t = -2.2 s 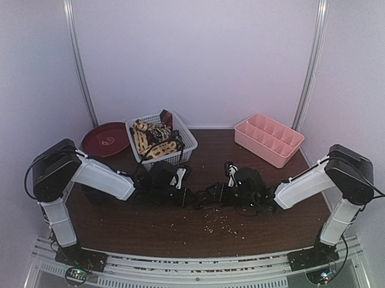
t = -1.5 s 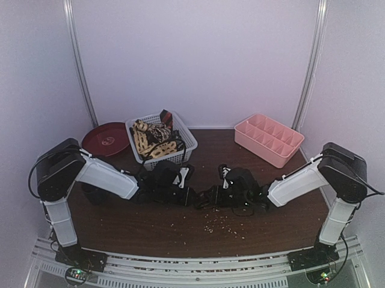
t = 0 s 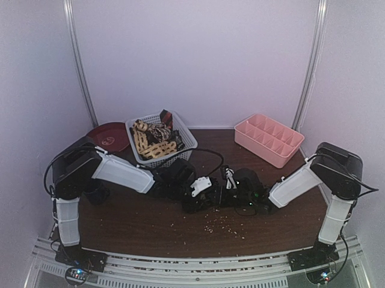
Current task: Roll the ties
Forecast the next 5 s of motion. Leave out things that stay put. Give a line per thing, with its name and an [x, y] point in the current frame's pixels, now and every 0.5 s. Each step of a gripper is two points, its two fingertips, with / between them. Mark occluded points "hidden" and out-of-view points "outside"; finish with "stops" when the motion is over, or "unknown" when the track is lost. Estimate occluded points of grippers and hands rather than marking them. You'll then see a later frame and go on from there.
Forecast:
left gripper: [192, 211]/[208, 204] [190, 211]/[206, 204] [175, 208]/[190, 200] [162, 208]/[174, 199] [175, 210]/[182, 203] [195, 212]/[197, 207] [200, 214]/[200, 209] [198, 213]/[198, 209] [194, 214]/[194, 210] [189, 215]/[191, 211] [189, 214]/[190, 210]
right gripper: [204, 203]/[206, 193] [205, 204]/[206, 196] [202, 206]/[204, 199] [197, 209]/[198, 203] [194, 211]/[196, 204] [194, 211]/[196, 204] [196, 211]/[197, 203] stops

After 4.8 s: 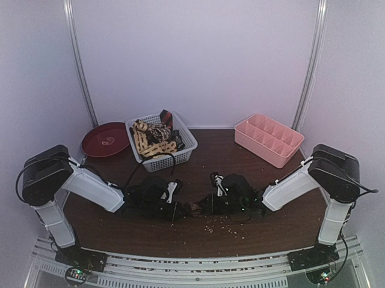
dark brown patterned tie: [233, 200] [235, 200] [237, 200] [240, 199] stops
left gripper: [187, 215]/[188, 211] [192, 212]/[193, 208] [197, 209]/[198, 205] [200, 208]/[201, 204] [203, 208]/[204, 203] [205, 208]/[206, 204] [206, 209]/[206, 205] [206, 209]/[207, 205] [208, 207]/[209, 202] stops
right gripper: [197, 212]/[199, 203] [199, 212]/[201, 203] [203, 212]/[205, 202] [206, 213]/[208, 202] [209, 213]/[211, 202] [210, 212]/[212, 201] [208, 212]/[210, 202] [208, 212]/[209, 202] [208, 212]/[209, 202] [209, 212]/[211, 201] [213, 210]/[216, 199]

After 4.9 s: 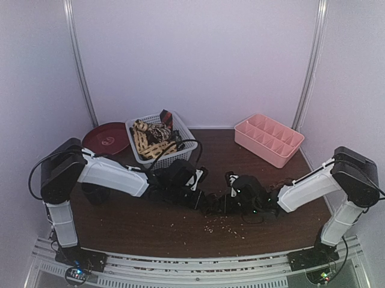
right gripper: [211, 211]/[213, 200] [218, 209]/[222, 197] [211, 209]/[214, 197] [210, 211]/[212, 200] [211, 210]/[213, 200] [215, 210]/[217, 199] [217, 206]/[218, 196] [216, 204]/[217, 193] [215, 205]/[217, 194] [214, 205]/[216, 195] [213, 206]/[215, 197]

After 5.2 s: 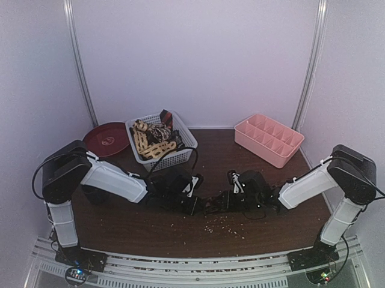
left gripper: [206, 210]/[207, 205] [203, 210]/[204, 204] [199, 209]/[200, 204] [197, 208]/[198, 204] [200, 205]/[200, 201] [202, 202]/[203, 198] [203, 202]/[203, 198] [192, 206]/[193, 203] stops
right gripper: [212, 206]/[214, 197] [210, 206]/[212, 198] [207, 205]/[209, 198] [205, 205]/[207, 198] stops

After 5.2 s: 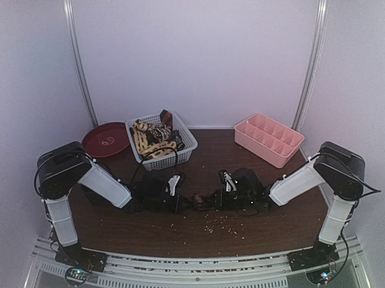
left gripper: [192, 206]/[193, 203] [199, 202]/[200, 198] [204, 200]/[204, 196] [205, 199]/[206, 195] [206, 198]/[207, 194] [204, 200]/[211, 194] [198, 202]/[213, 195] [193, 202]/[211, 195] [192, 205]/[211, 197] [189, 203]/[208, 196] [188, 203]/[207, 197]
right gripper: [203, 203]/[205, 198] [208, 203]/[210, 195] [212, 201]/[213, 193] [215, 199]/[216, 190] [214, 197]/[215, 187] [214, 197]/[215, 188] [215, 196]/[216, 189] [215, 196]/[216, 189] [215, 196]/[215, 189] [215, 196]/[216, 190] [217, 196]/[218, 191]

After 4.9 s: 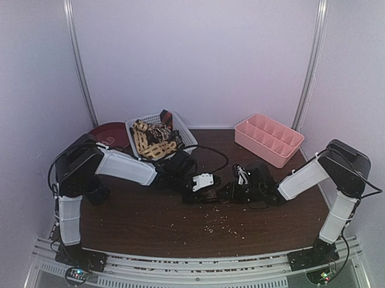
left gripper: [188, 202]/[208, 196] [187, 204]/[206, 197] [187, 205]/[206, 198] [186, 205]/[205, 199] [179, 203]/[198, 196] [172, 206]/[190, 196] [174, 212]/[189, 201] [180, 211]/[196, 200] [185, 209]/[200, 197] [189, 207]/[206, 195] [193, 205]/[210, 193]
right gripper: [217, 196]/[218, 191] [219, 196]/[220, 191] [220, 194]/[220, 190] [209, 195]/[210, 190] [207, 196]/[208, 191] [207, 196]/[208, 191] [207, 196]/[208, 191] [208, 196]/[209, 191] [210, 197]/[211, 191] [213, 197]/[214, 192] [216, 198]/[217, 192]

